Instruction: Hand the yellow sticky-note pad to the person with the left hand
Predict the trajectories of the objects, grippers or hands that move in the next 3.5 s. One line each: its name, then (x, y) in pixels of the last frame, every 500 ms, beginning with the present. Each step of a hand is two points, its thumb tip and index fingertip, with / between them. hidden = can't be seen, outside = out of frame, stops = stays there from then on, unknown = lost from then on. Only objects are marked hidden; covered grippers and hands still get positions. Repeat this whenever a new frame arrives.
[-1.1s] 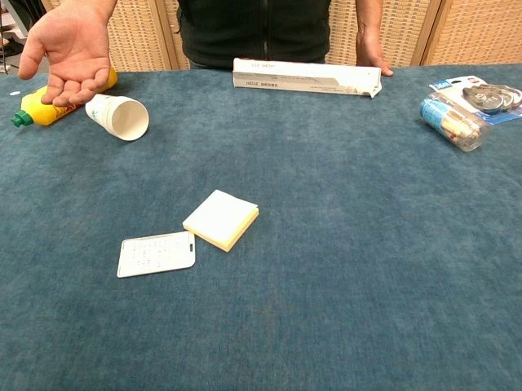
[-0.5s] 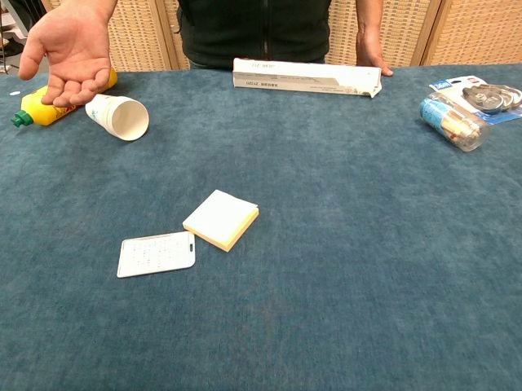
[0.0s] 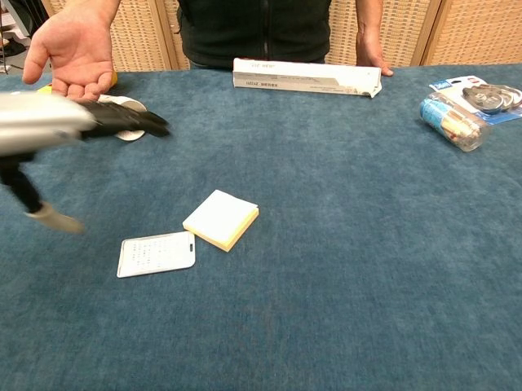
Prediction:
yellow sticky-note pad: (221, 220) (221, 220) (222, 219) (223, 203) (214, 142) (106, 75) (63, 71) (61, 71)
silver and black robot hand: (82, 230)/(168, 134) (195, 240)/(275, 173) (212, 246)/(279, 190) (222, 231)/(245, 201) (206, 174)/(216, 142) (103, 108)/(107, 74) (70, 102)/(91, 63) (59, 78)/(87, 13)
human hand on the left: (29, 81)/(55, 103) (30, 82)/(51, 107) (30, 81)/(51, 106) (29, 80)/(51, 105) (29, 79)/(51, 104) (27, 76)/(50, 103) (18, 72)/(45, 99) (17, 69)/(42, 94)

